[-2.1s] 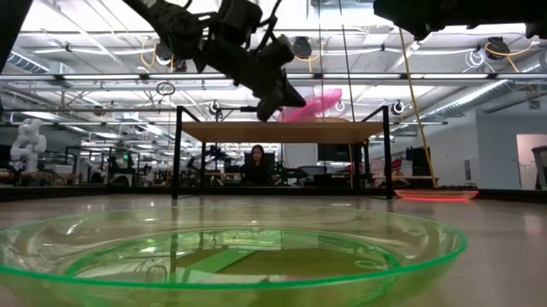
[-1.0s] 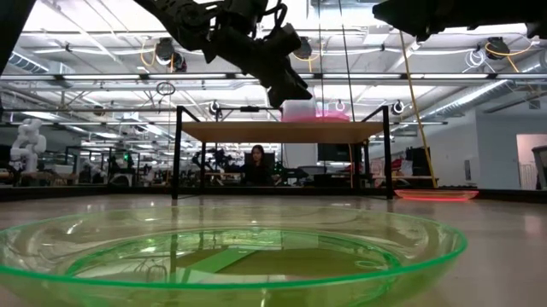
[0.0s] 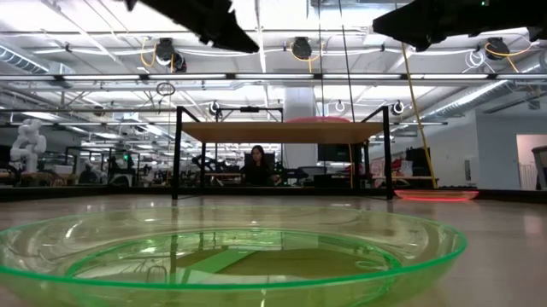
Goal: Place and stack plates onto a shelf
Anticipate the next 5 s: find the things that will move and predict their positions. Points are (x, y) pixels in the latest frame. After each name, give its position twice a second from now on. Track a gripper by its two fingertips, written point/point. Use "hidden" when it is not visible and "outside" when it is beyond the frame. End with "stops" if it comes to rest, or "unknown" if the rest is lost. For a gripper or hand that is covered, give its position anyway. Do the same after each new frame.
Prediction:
robot's left gripper: (254, 50)/(258, 49) (212, 53)/(216, 44) stops
robot's right gripper: (373, 23)/(373, 29) (373, 25)/(373, 30) (374, 49)/(376, 53) (370, 23)/(370, 30) (397, 105)/(398, 104) (445, 158)/(449, 153) (451, 195)/(453, 188) (446, 198)/(447, 195) (444, 188)/(444, 188) (433, 182)/(435, 179) (440, 194)/(446, 188)

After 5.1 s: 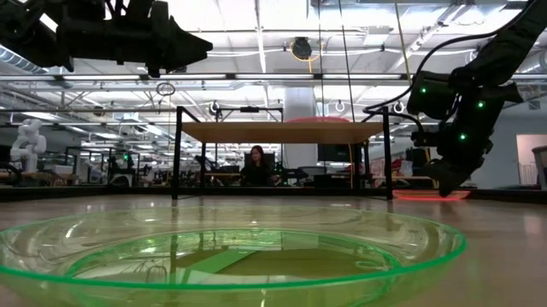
orange plate: (431, 195) (424, 195) (417, 195) (413, 195) (412, 195) (428, 187) (407, 159) (354, 122) (301, 84) (281, 98) (261, 111)
robot's left gripper: (208, 54)/(213, 46) (208, 54)/(213, 46) (208, 54)/(213, 46) (208, 55)/(213, 46) (208, 55)/(213, 46) (208, 55)/(213, 46) (208, 55)/(213, 46) (208, 51)/(213, 42) (205, 37)/(210, 26) stops
robot's right gripper: (442, 193)/(446, 189) (436, 190)/(436, 190) (426, 172)/(426, 172) (430, 193)/(432, 189) (432, 197)/(435, 191) (430, 191)/(430, 191) (410, 134)/(410, 134) (364, 75)/(364, 75) (285, 63)/(285, 63) (233, 91)/(233, 91) (224, 115)/(224, 115)

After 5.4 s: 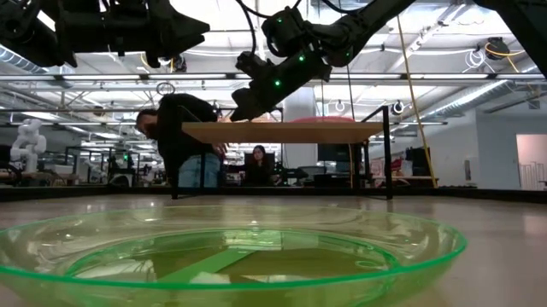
robot's left gripper: (205, 37)/(210, 27) (205, 37)/(210, 27) (205, 37)/(210, 27) (206, 34)/(210, 24) (225, 39)/(228, 33) (206, 55)/(194, 43) (48, 130)/outside outside outside outside outside
robot's right gripper: (234, 118)/(234, 118) (227, 115)/(227, 114) (222, 106)/(225, 105) (253, 45)/(255, 45) (342, 11)/(341, 16) (366, 12)/(364, 17) (365, 8)/(363, 13) (369, 2)/(366, 8) outside/(369, 3) stops

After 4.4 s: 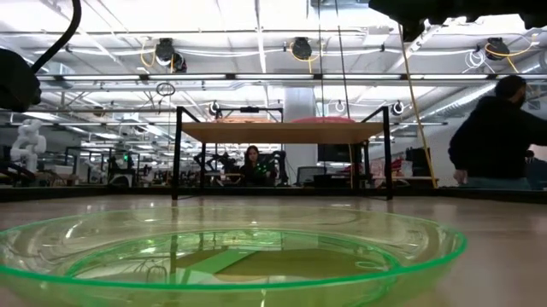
green plate: hidden hidden (180, 58) (195, 72) (219, 95) (243, 118) stops
robot's left gripper: outside outside (84, 108)/(84, 108) (185, 37)/(185, 37) (224, 80)/(224, 79) (215, 107)/(218, 105) (209, 63)/(215, 58) outside (179, 9)/outside (177, 5)/outside (176, 3)/outside
robot's right gripper: outside/(369, 3) outside/(369, 3) outside/(368, 5) outside/(368, 4) outside/(368, 4) (371, 2)/(368, 8) (370, 23)/(368, 28) (365, 48)/(363, 52) (399, 96)/(394, 100) (454, 130)/(446, 136) outside

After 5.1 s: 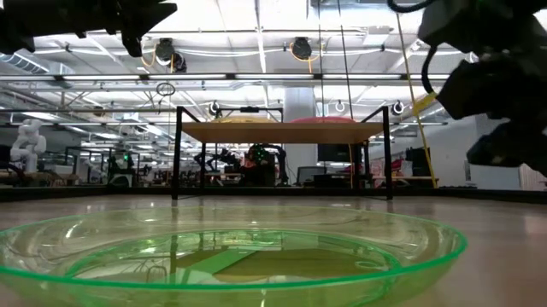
pink plate: hidden hidden hidden hidden (353, 70) (304, 67) (251, 85) (244, 107) (245, 118) stops
robot's left gripper: (177, 5)/outside (177, 8)/outside (177, 9)/outside (177, 9)/outside (178, 14)/(176, 2) (177, 13)/(176, 1) (176, 14)/(177, 5) (177, 17)/(177, 9) (177, 16)/(177, 8) (180, 29)/(178, 21) (179, 66)/(173, 58)
robot's right gripper: outside outside outside outside (412, 82)/(412, 82) (326, 64)/(326, 64) (272, 81)/(272, 81) (273, 105)/(273, 105) (271, 94)/(277, 100) outside/(295, 6) (319, 24)/(319, 34)

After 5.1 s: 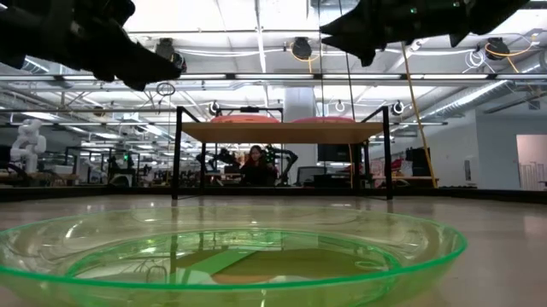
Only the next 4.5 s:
green plate: (226, 258) (226, 258) (226, 258) (226, 258) (237, 191) (249, 125) (257, 77) (250, 101) (246, 113) (245, 116)
robot's left gripper: (180, 71)/(173, 65) (162, 104)/(141, 110) (108, 145)/(58, 170) (97, 212)/(43, 252) (159, 218)/(149, 227) (216, 95)/(215, 96) (232, 91)/(232, 91) (229, 107)/(228, 109) (221, 112)/(219, 114) (221, 112)/(219, 114)
robot's right gripper: (321, 29)/(321, 39) (322, 33)/(321, 43) (322, 33)/(322, 43) (322, 27)/(321, 38) (323, 25)/(321, 37) (338, 18)/(335, 30) outside/(359, 2) (367, 6)/(362, 18) outside/(362, 10) outside/(362, 10)

